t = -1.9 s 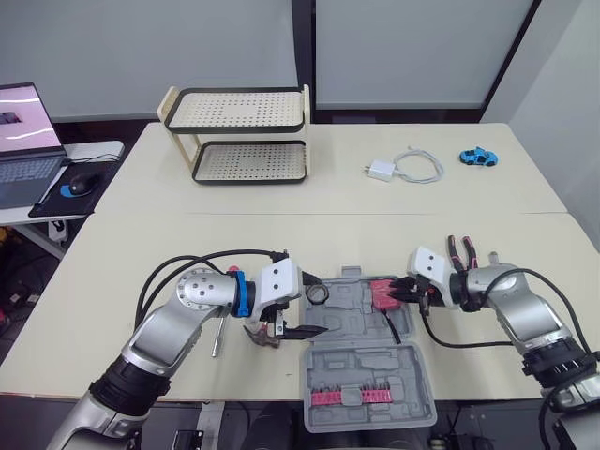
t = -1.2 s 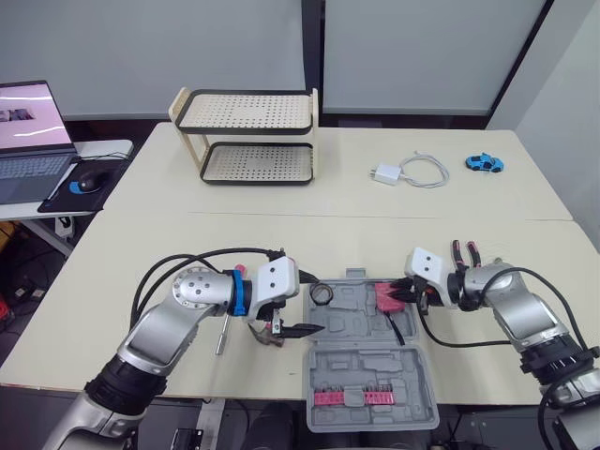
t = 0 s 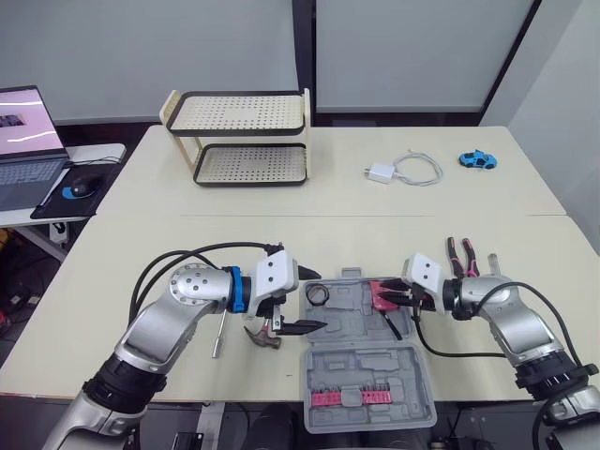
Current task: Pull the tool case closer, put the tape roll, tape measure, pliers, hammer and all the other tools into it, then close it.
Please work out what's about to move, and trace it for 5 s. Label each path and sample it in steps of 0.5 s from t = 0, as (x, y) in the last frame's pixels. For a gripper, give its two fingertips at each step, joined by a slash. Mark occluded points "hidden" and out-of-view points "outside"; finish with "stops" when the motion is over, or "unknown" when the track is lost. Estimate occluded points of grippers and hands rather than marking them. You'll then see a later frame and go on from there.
pink and black pliers: (468, 270) (468, 270) (468, 270) (468, 270) (468, 270) (468, 270) (468, 270) (468, 270) (467, 269) (466, 268) (442, 267)
left gripper: (322, 278)/(328, 324) (235, 250)/(253, 286) (187, 281)/(214, 308) (151, 308)/(184, 328) (162, 322)/(194, 340) (185, 316)/(212, 341) (239, 292)/(253, 335) (284, 283)/(288, 335) (295, 275)/(300, 326) (305, 267)/(311, 318) (274, 280)/(277, 331)
right gripper: (380, 285)/(377, 294) (438, 255)/(433, 265) (518, 289)/(493, 306) (582, 315)/(541, 338) (581, 310)/(541, 333) (562, 303)/(522, 326) (513, 294)/(480, 305) (482, 287)/(460, 286) (479, 286)/(462, 285) (476, 285)/(465, 284) (461, 278)/(454, 288)

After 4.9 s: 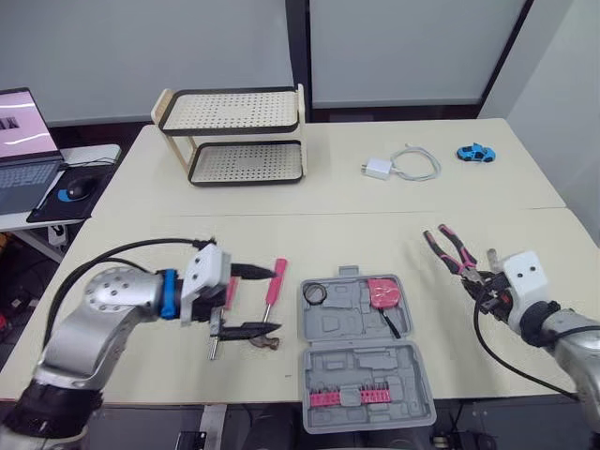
pink and black pliers: (456, 256) (389, 309) (352, 311) (346, 316) (341, 320) stops
left gripper: (277, 275)/(282, 325) (259, 301)/(258, 356) (266, 299)/(265, 353) (268, 301)/(267, 356) (269, 302)/(269, 356) (271, 299)/(271, 353) (272, 295)/(273, 349) (271, 312)/(272, 354) (270, 329)/(271, 359) (282, 339)/(284, 355) (301, 342)/(303, 345)
right gripper: (472, 273)/(463, 279) (418, 301)/(419, 321) (378, 306)/(377, 315) (371, 311)/(369, 320) (362, 316)/(361, 323) (351, 317)/(351, 323) (340, 318)/(340, 323) (373, 322)/(372, 327) (405, 326)/(404, 330) (421, 333)/(419, 335) (422, 338)/(420, 340)

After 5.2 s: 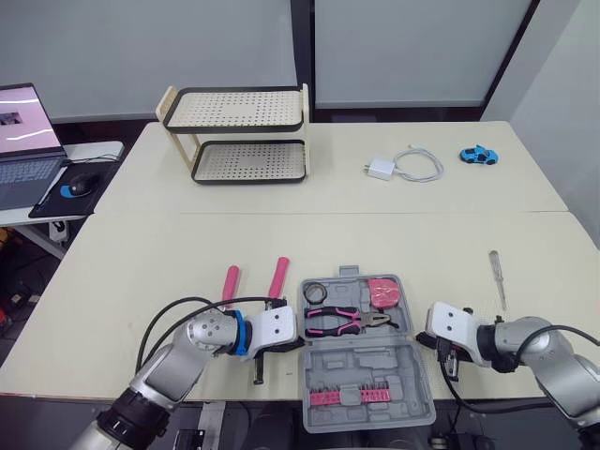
gray tool case: (365, 354) (366, 352) (361, 345) (357, 327) (355, 322) (355, 320) (356, 320) (357, 320) (357, 320) (361, 321) (364, 322)
pink tape measure: (382, 292) (389, 292) (390, 290) (383, 276) (383, 272) stops
pink and black pliers: (342, 321) (349, 318) (347, 311) (342, 297) (342, 292) (342, 291) (343, 290) (344, 290) (344, 290) (346, 292) (348, 293)
black tape roll: (317, 293) (321, 290) (322, 283) (318, 271) (318, 266) (318, 264) (319, 264) stops
left gripper: (304, 340)/(306, 343) (313, 337)/(314, 340) (312, 328)/(313, 330) (309, 314)/(310, 316) (309, 308)/(310, 310) (309, 306)/(310, 307) (310, 306)/(311, 307) (311, 306)/(312, 307) (311, 306)/(312, 307) (314, 308)/(315, 310) (291, 299)/(292, 301)
right gripper: (416, 336)/(414, 338) (410, 336)/(409, 338) (407, 333)/(406, 336) (399, 316)/(398, 319) (398, 311)/(397, 313) (397, 309)/(397, 311) (399, 309)/(398, 311) (400, 309)/(399, 311) (400, 309)/(399, 311) (405, 309)/(404, 311) (426, 303)/(425, 305)

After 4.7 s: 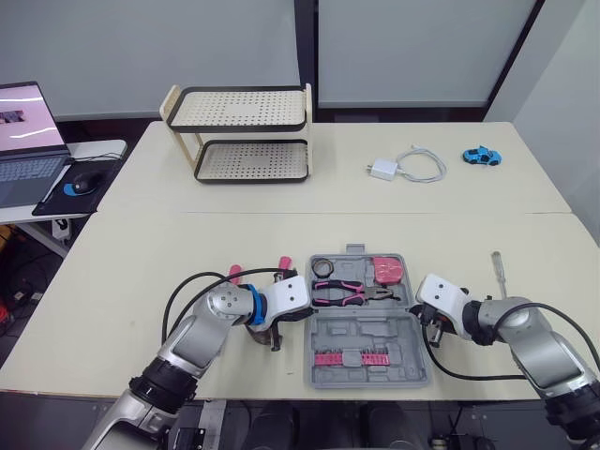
left gripper: (316, 309)/(317, 311) (274, 292)/(275, 294) (232, 274)/(233, 277) (162, 291)/(186, 301) (137, 296)/(170, 310) (143, 295)/(176, 313) (154, 306)/(186, 326) (166, 316)/(196, 340) (208, 303)/(232, 335) (257, 285)/(274, 325) (299, 270)/(309, 317)
right gripper: (408, 309)/(407, 311) (439, 299)/(438, 301) (470, 289)/(469, 292) (553, 299)/(524, 316) (585, 300)/(544, 322) (581, 295)/(542, 318) (577, 294)/(540, 317) (573, 293)/(539, 317) (551, 287)/(519, 304) (524, 281)/(495, 288) (501, 276)/(478, 276)

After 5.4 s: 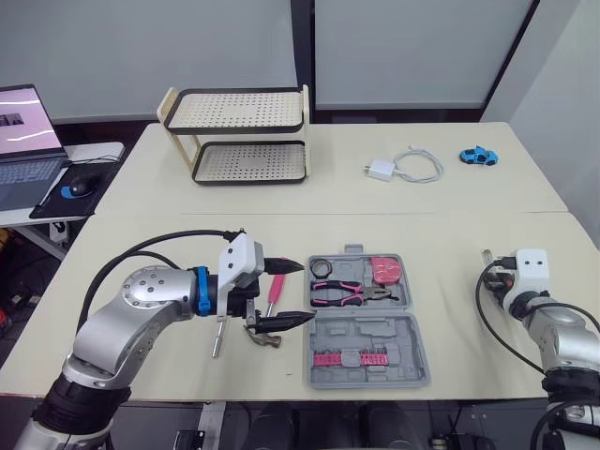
clear tester screwdriver: (494, 275) (491, 275) (416, 309) (359, 317) (351, 322) stops
left gripper: (305, 268)/(316, 315) (289, 278)/(297, 327) (265, 307)/(266, 361) (271, 309)/(271, 363) (273, 308)/(274, 361) (276, 309)/(276, 363) (279, 312)/(278, 366) (279, 311)/(279, 365) (278, 312)/(279, 366) (265, 316)/(269, 367) (205, 316)/(219, 356)
right gripper: (495, 277)/(487, 278) (495, 277)/(488, 280) (420, 307)/(419, 313) (359, 315)/(358, 319) (352, 320)/(351, 324) (347, 320)/(346, 325) (345, 317)/(344, 323) (346, 316)/(345, 319) (348, 317)/(347, 319) (368, 317)/(366, 322) (462, 308)/(456, 326)

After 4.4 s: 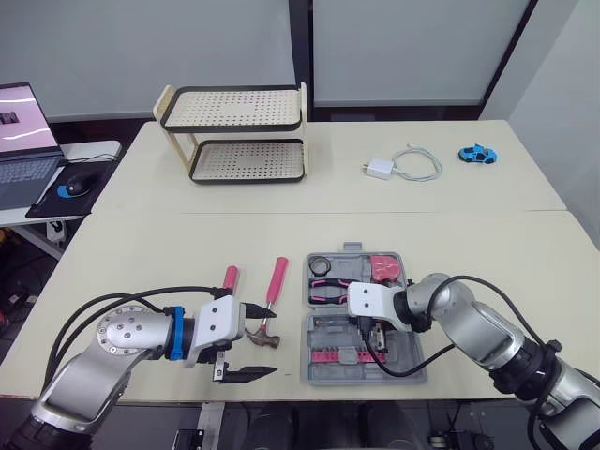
left gripper: (277, 316)/(278, 369) (217, 316)/(229, 359) (157, 316)/(180, 348) (157, 302)/(186, 328) (155, 307)/(190, 323) (152, 309)/(188, 323) (149, 310)/(185, 322) (186, 297)/(220, 312) (200, 290)/(234, 306) (216, 299)/(249, 314) (241, 296)/(275, 311)
right gripper: (349, 319)/(348, 322) (443, 309)/(438, 325) (537, 300)/(528, 328) (548, 288)/(535, 334) (529, 280)/(514, 325) (505, 276)/(493, 322) (481, 271)/(472, 319) (472, 272)/(464, 321) (471, 269)/(465, 319) (448, 272)/(449, 326) (423, 276)/(428, 333)

